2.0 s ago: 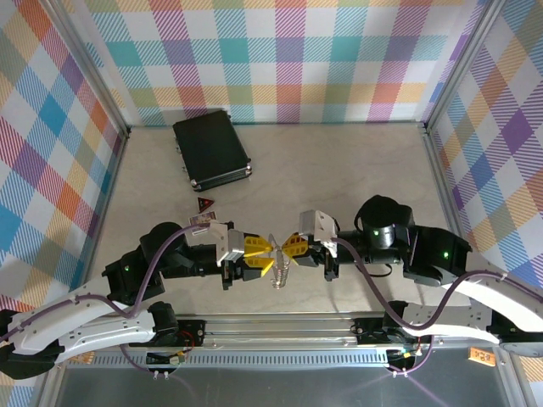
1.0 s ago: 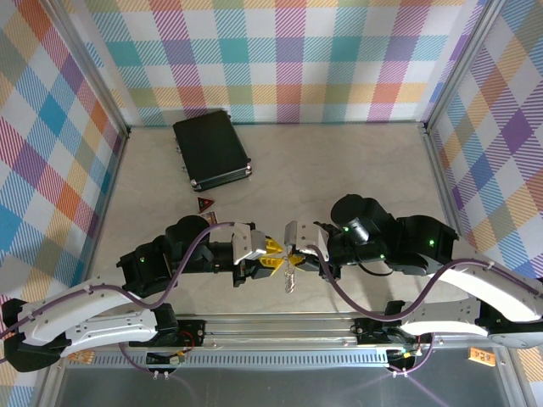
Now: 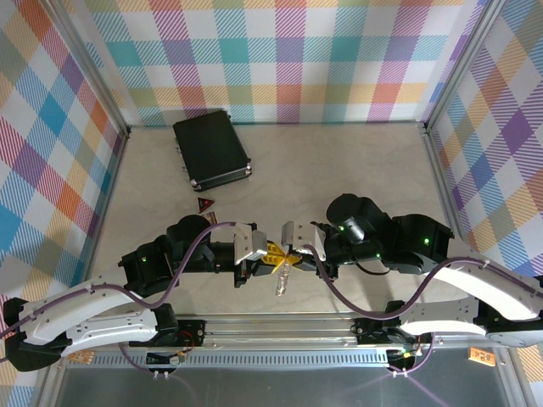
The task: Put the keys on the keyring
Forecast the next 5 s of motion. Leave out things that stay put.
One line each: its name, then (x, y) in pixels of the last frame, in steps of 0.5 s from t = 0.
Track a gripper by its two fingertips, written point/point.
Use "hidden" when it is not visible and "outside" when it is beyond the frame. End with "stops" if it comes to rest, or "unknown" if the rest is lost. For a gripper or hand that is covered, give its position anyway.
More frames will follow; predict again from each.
metal keyring holder with rings: (283, 273) (284, 273) (285, 270) (284, 270) (282, 270) (277, 272) (268, 274) (254, 276) (248, 277) stops
robot's left gripper: (284, 256)/(285, 259) (284, 257)/(284, 258) (284, 254)/(284, 254) (283, 253)/(283, 253) (281, 255)/(281, 255) (274, 257)/(274, 257) (264, 260)/(264, 260) (251, 262)/(251, 262) (243, 263)/(243, 263) stops
robot's right gripper: (288, 259)/(288, 259) (288, 259)/(288, 258) (288, 272)/(288, 251) (297, 265)/(305, 231) (295, 237)/(311, 211) (282, 224)/(299, 213) (269, 241)/(286, 234) (248, 262)/(262, 253) (247, 261)/(258, 253) (251, 261)/(259, 255) (254, 260)/(258, 256)

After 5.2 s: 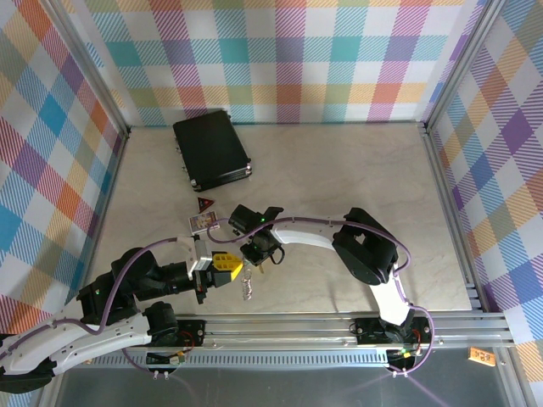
metal keyring holder with rings: (246, 278) (248, 278) (247, 278) (251, 277) (251, 276) (253, 275) (253, 273) (254, 273) (257, 271) (261, 267) (255, 262)
key with green tag: (262, 265) (266, 265) (271, 268) (277, 273) (277, 272) (277, 261) (279, 258) (282, 261) (282, 261) (280, 257) (276, 259)
robot's left gripper: (243, 263)/(243, 263) (244, 263)/(244, 263) (244, 263)/(244, 263) (247, 263)/(247, 264) (250, 263)/(250, 263) (249, 261)/(249, 262) (251, 259)/(251, 259) (251, 258)/(251, 258) (254, 258)/(254, 258) (260, 253)/(260, 253) (253, 247)/(253, 248)
robot's right gripper: (255, 259)/(258, 256) (257, 257)/(259, 256) (261, 255)/(261, 255) (272, 265)/(272, 265) (271, 268)/(271, 268) (278, 255)/(278, 254) (281, 249)/(281, 249) (283, 254)/(283, 254) (282, 251)/(282, 250) (284, 248)/(284, 248) (277, 242)/(277, 241)

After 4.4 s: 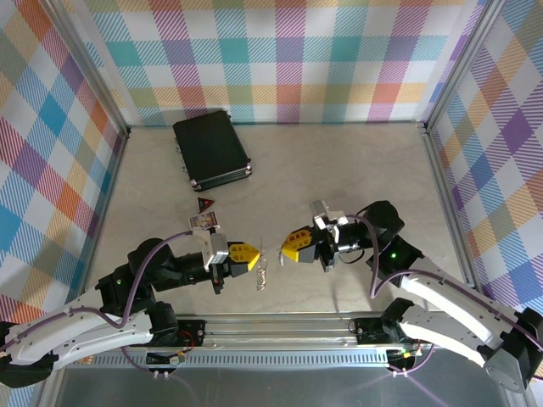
metal keyring holder with rings: (261, 268) (256, 263) (253, 261) (254, 262) (255, 264) (255, 266) stops
key with green tag: (281, 257) (277, 259) (277, 267) (282, 281) (284, 284) stops
robot's left gripper: (260, 253)/(260, 254) (255, 248)/(255, 248) (247, 247)/(247, 247) (249, 249)/(249, 249) (250, 250)/(250, 250) (250, 251)/(250, 251) stops
robot's right gripper: (283, 249)/(283, 249) (277, 240)/(277, 240) (274, 263)/(274, 263) (279, 272)/(279, 272) (282, 278)/(282, 278) (281, 282)/(284, 278) (277, 270)/(289, 264) (278, 277)/(289, 273) (279, 280)/(288, 277) stops

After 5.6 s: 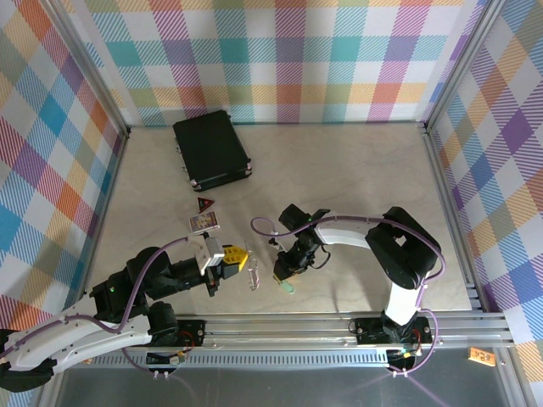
key with green tag: (285, 285) (285, 285) (283, 281) (280, 278) (278, 264) (278, 259) (275, 259) (272, 259) stops
robot's left gripper: (248, 254)/(248, 255) (248, 254)/(248, 255) (247, 254)/(248, 254) (248, 254)/(248, 255) (247, 259)/(247, 259) (254, 264)/(254, 264) (258, 262)/(258, 262) (257, 256)/(257, 256) stops
robot's right gripper: (278, 280)/(283, 278) (278, 280)/(281, 279) (279, 279)/(280, 279) (281, 276)/(281, 275) (282, 257)/(282, 257) (281, 252)/(281, 252) (279, 251)/(279, 251) (273, 255)/(273, 255) stops

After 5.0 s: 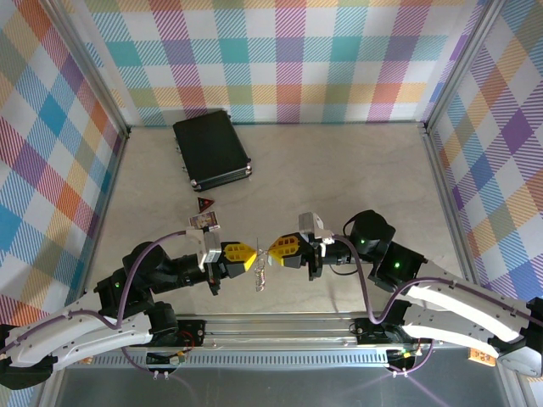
robot's right gripper: (270, 252)/(270, 252) (271, 252)/(271, 251) (270, 251)/(270, 251) (268, 252)/(268, 251) (268, 252)/(268, 252) (265, 254)/(265, 254) (265, 258)/(265, 257) (266, 263)/(266, 263) (270, 267)/(270, 255) (271, 260)/(273, 242) (266, 249)/(272, 226)

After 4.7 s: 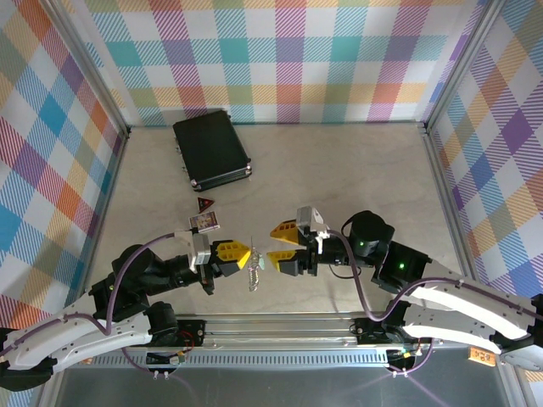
metal keyring holder with rings: (253, 267) (254, 266) (252, 272) (252, 275) (254, 275) (257, 274) (260, 269) (269, 262) (268, 269) stops
key with green tag: (260, 262) (260, 261) (258, 267) (257, 269) (258, 268) (259, 267) (262, 264) (270, 259) (269, 264) stops
robot's left gripper: (251, 250)/(251, 251) (251, 250)/(251, 250) (248, 255)/(248, 255) (248, 259)/(248, 260) (251, 259)/(251, 259) (253, 258)/(253, 258) (252, 254)/(253, 257) (250, 245)/(254, 258) (259, 250)/(262, 258) (260, 254)/(262, 259) (262, 259)/(263, 259)
robot's right gripper: (268, 255)/(271, 237) (266, 248)/(276, 224) (266, 264)/(272, 234) (264, 271)/(264, 244) (255, 265)/(256, 247) (255, 259)/(256, 251) (259, 255)/(259, 255) (266, 252)/(266, 251) (266, 259)/(266, 258) stops

